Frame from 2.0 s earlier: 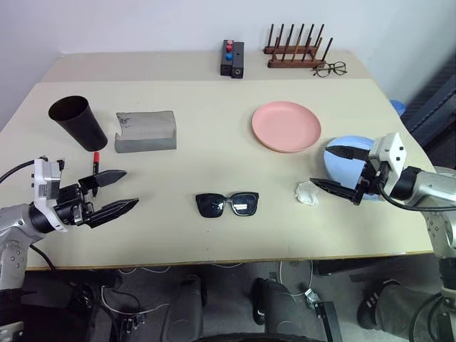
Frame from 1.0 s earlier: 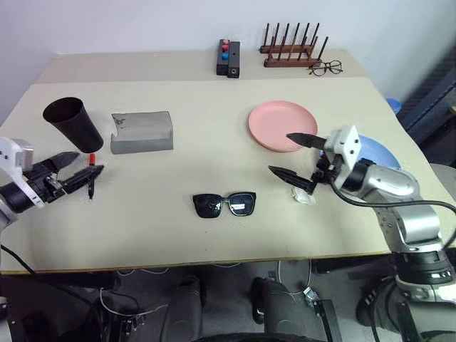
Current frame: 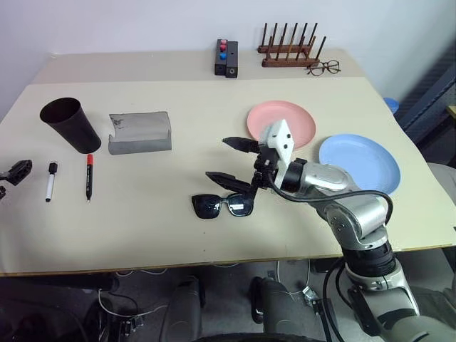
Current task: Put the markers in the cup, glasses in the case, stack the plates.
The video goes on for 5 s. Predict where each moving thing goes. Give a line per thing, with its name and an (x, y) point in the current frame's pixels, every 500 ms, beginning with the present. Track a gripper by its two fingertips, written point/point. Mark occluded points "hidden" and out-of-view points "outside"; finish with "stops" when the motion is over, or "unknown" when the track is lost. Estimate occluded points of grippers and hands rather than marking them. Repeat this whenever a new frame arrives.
white marker with black cap: (51, 182) (51, 182) (51, 182) (51, 182) (51, 182) (52, 182) (45, 204) (50, 227) (50, 227) (50, 227) (53, 225)
left gripper: (16, 175)/(31, 162) (50, 187)/(63, 177) (54, 187)/(68, 179) (54, 181)/(67, 175) (58, 180)/(71, 176) (55, 185)/(58, 184) (46, 204)/(49, 202) (55, 227)/(61, 226) (56, 207)/(66, 204) (57, 208)/(63, 207) (63, 205)/(66, 204)

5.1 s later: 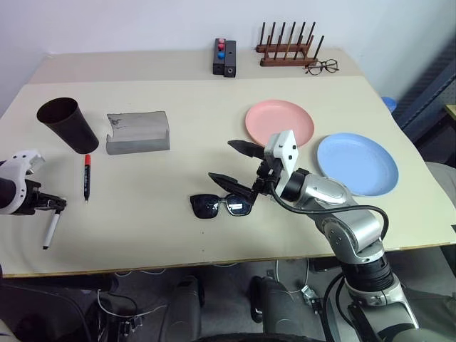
white marker with black cap: (54, 224) (81, 151) (58, 68) (14, 42) (42, 82) hidden hidden hidden hidden hidden hidden
black marker with red cap: (88, 177) (88, 177) (88, 177) (88, 177) (88, 177) (88, 177) (88, 177) (88, 177) (83, 186) (71, 206) (63, 222)
left gripper: (64, 204)/(67, 203) (85, 135)/(88, 133) (51, 48)/(55, 47) (4, 20)/(5, 19) (16, 53)/(28, 52) (4, 66)/(46, 66) (31, 106)/(61, 104) (59, 146)/(76, 142) (72, 182)/(83, 178) (65, 211)/(71, 208) (61, 234)/(66, 233)
right gripper: (227, 142)/(208, 173) (236, 133)/(219, 167) (242, 135)/(227, 167) (241, 134)/(225, 167) (243, 135)/(227, 168) (245, 135)/(227, 167) (244, 133)/(227, 165) (243, 132)/(227, 164) (243, 134)/(227, 165) (245, 139)/(230, 170) (246, 143)/(233, 176)

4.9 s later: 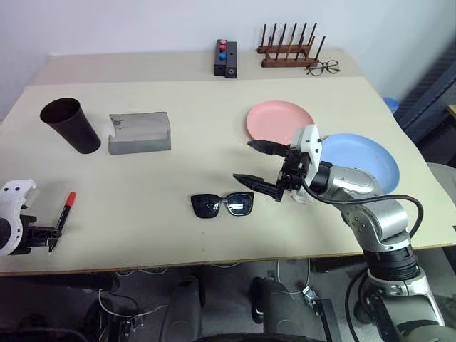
black marker with red cap: (61, 222) (69, 223) (71, 223) (71, 223) (77, 194) (88, 146) (63, 52) (25, 43) (43, 82) (80, 125) (81, 124)
left gripper: (58, 234)/(62, 233) (70, 231)/(81, 231) (71, 200)/(80, 196) (82, 201)/(91, 199) (88, 172)/(92, 171) (91, 126)/(95, 125) (52, 30)/(56, 28) (14, 22)/(17, 21) (26, 63)/(30, 61) (0, 57)/(44, 57) (94, 51)/(123, 69)
right gripper: (247, 143)/(233, 175) (245, 147)/(234, 182) (243, 146)/(230, 180) (241, 145)/(228, 178) (241, 143)/(228, 176) (243, 140)/(228, 173) (247, 133)/(231, 166) (248, 129)/(232, 161) (252, 128)/(236, 160) (254, 128)/(237, 160) (256, 125)/(239, 156)

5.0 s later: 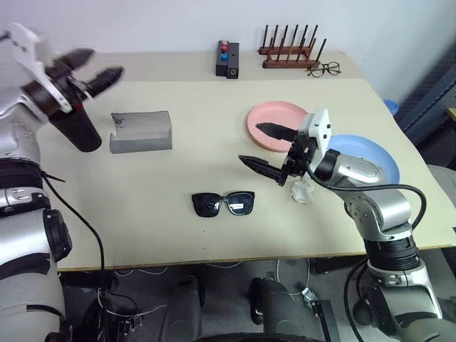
black marker with red cap: (81, 124) (84, 123) (86, 122) (85, 123) (66, 131) stops
gray glasses case: (142, 132) (142, 132) (142, 132) (142, 132) (138, 140) (138, 153) (139, 171) (141, 196) (143, 198) (145, 200) (147, 201)
left gripper: (94, 51)/(123, 69) (150, 107)/(169, 128) (141, 119)/(162, 138) (148, 138)/(165, 152) (157, 145)/(162, 149) (155, 161)/(159, 164) (149, 186)/(152, 189) (145, 215)/(147, 218) (150, 215)/(152, 222) (154, 216)/(157, 226) (169, 208)/(167, 228)
right gripper: (256, 125)/(239, 156) (294, 113)/(271, 140) (294, 113)/(270, 141) (293, 112)/(269, 140) (292, 112)/(269, 141) (291, 112)/(268, 141) (290, 112)/(267, 142) (289, 122)/(268, 152) (287, 134)/(273, 168) (285, 145)/(278, 183) (284, 151)/(280, 192)

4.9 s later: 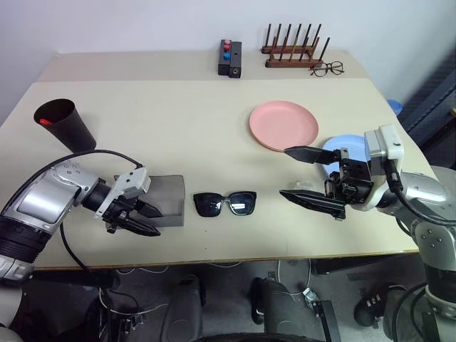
black marker with red cap: (64, 133) (64, 133) (67, 131) (72, 130) (73, 130) (73, 130) (73, 130) hidden (73, 130) stops
black cup: (64, 126) (64, 126) (68, 125) (73, 124) stops
black sunglasses: (224, 204) (224, 204) (227, 204) (230, 204) (233, 205) (228, 195) (215, 167) (164, 175) (140, 200) (149, 206) (155, 207)
left gripper: (162, 216)/(160, 234) (195, 178)/(192, 204) (213, 179)/(210, 203) (228, 190)/(225, 210) (236, 200)/(234, 209) (232, 193)/(231, 196) (220, 165)/(219, 169) (171, 172)/(170, 176) (147, 199)/(145, 202) (155, 206)/(153, 209) (162, 208)/(161, 212)
right gripper: (284, 150)/(279, 191) (285, 155)/(281, 195) (290, 157)/(283, 195) (296, 158)/(286, 195) (301, 158)/(288, 194) (302, 154)/(288, 190) (300, 150)/(285, 186) (297, 149)/(284, 187) (283, 155)/(275, 198) stops

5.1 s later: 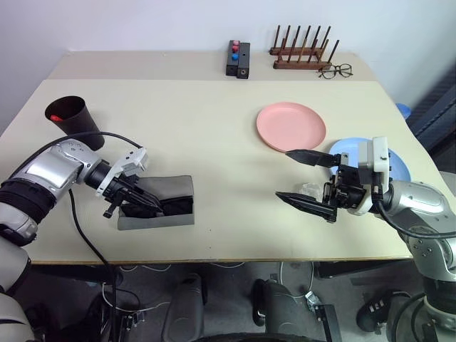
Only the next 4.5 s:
gray glasses case: (156, 202) (155, 211) (155, 212) (155, 212) (155, 213) (154, 216) (154, 219) stops
black sunglasses: (157, 207) (155, 217) (155, 217) (155, 217) (155, 217) (155, 217) (155, 217) hidden hidden hidden
left gripper: (163, 209)/(162, 212) (161, 217)/(160, 222) (165, 210)/(157, 234) (165, 199)/(157, 221) (161, 158)/(161, 168) (158, 185)/(157, 192) (157, 213)/(155, 217) (171, 187)/(168, 201) (185, 162)/(181, 185) (197, 144)/(192, 175)
right gripper: (285, 153)/(276, 193) (286, 152)/(276, 192) (286, 152)/(276, 191) (286, 151)/(276, 191) (286, 151)/(275, 190) (287, 151)/(275, 190) (287, 150)/(276, 190) (311, 155)/(295, 188) (335, 160)/(315, 186) (359, 170)/(335, 190)

